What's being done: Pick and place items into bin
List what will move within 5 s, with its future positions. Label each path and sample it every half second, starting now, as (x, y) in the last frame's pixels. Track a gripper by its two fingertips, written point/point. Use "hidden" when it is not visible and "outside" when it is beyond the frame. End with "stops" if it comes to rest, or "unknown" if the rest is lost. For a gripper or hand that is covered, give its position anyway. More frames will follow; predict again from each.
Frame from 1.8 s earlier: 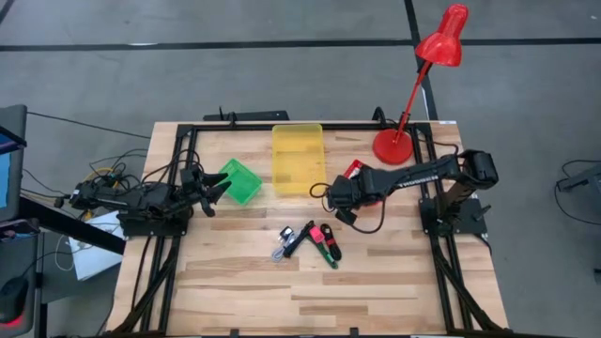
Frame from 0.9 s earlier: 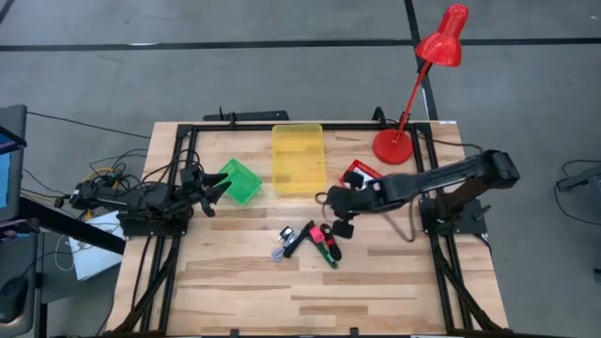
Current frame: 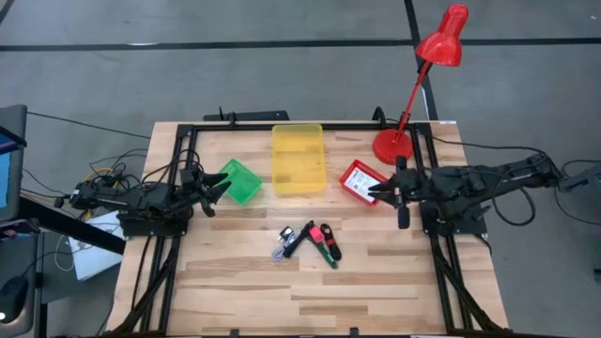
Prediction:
robot's left gripper: (228, 175)/(231, 182) (228, 175)/(231, 182) (228, 175)/(231, 182) (228, 175)/(231, 182) (228, 175)/(231, 182) (224, 168)/(228, 174) (225, 173)/(226, 181) (248, 189)/(248, 198) (275, 209)/(276, 219) (287, 220)/(290, 229) (293, 222)/(295, 233)
robot's right gripper: (369, 194)/(369, 190) (379, 202)/(378, 198) (380, 208)/(380, 205) stops

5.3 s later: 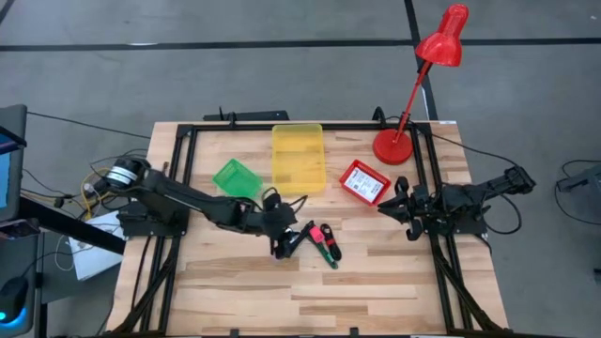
robot's left gripper: (298, 223)/(300, 233) (297, 226)/(300, 236) (299, 232)/(301, 241) (302, 223)/(304, 232) (307, 232)/(309, 242) (304, 231)/(306, 241) stops

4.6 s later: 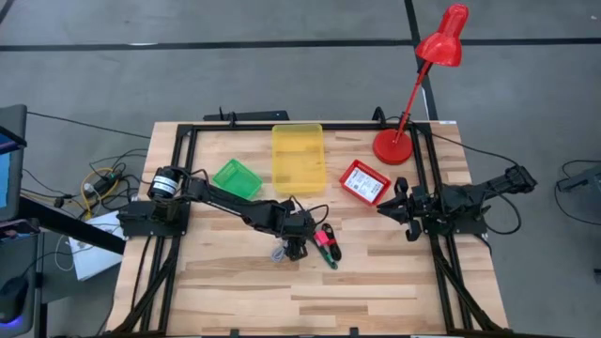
pink block: (321, 238) (321, 238) (321, 238) (321, 238) (320, 240) (318, 242) (312, 248) stops

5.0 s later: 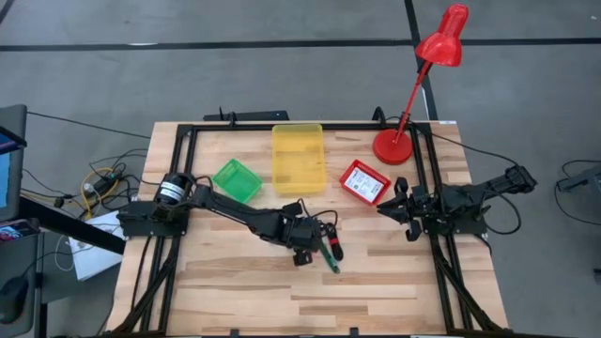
robot's left gripper: (308, 231)/(310, 239) (308, 232)/(309, 240) (308, 233)/(309, 240) (309, 235)/(309, 235) (310, 229)/(310, 229) (309, 212)/(309, 212) (306, 185)/(306, 185) (289, 168)/(289, 168) (288, 160)/(288, 160) (295, 150)/(295, 150) (301, 143)/(303, 148)

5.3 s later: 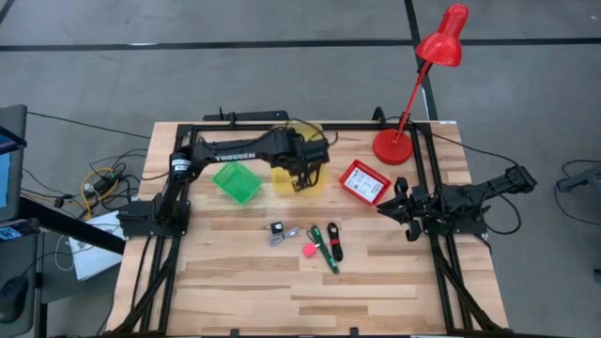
robot's left gripper: (297, 160)/(299, 165) (299, 209)/(300, 215) (289, 230)/(290, 235) (287, 235)/(288, 241) (287, 236)/(288, 242) (287, 233)/(288, 239) (286, 232)/(287, 238) (286, 236)/(287, 240) (291, 235)/(291, 235) (296, 185)/(296, 186) (299, 147)/(300, 149)

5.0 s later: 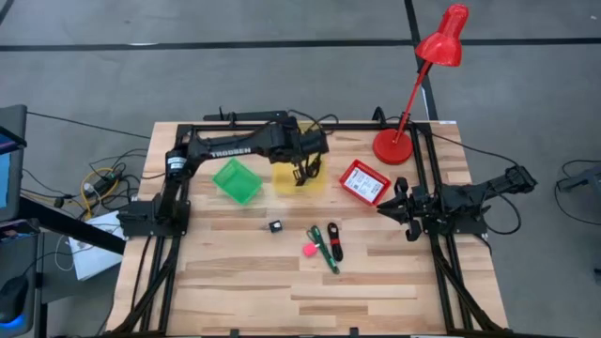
robot's left gripper: (299, 147)/(300, 149) (299, 140)/(302, 147) (303, 138)/(306, 145) (270, 152)/(273, 159) (253, 188)/(253, 194) (250, 198)/(251, 204) (247, 202)/(248, 208) (246, 203)/(248, 208) (246, 203)/(248, 208) (243, 205)/(244, 210) (239, 206)/(241, 212)
robot's right gripper: (378, 211)/(377, 207) (378, 210)/(377, 207) (378, 211)/(377, 207) (378, 210)/(377, 207) (378, 210)/(377, 207) (378, 207)/(377, 204) (379, 201)/(378, 198) (353, 210)/(354, 208) (343, 224)/(345, 222) (342, 238)/(346, 235) (334, 241)/(344, 235)

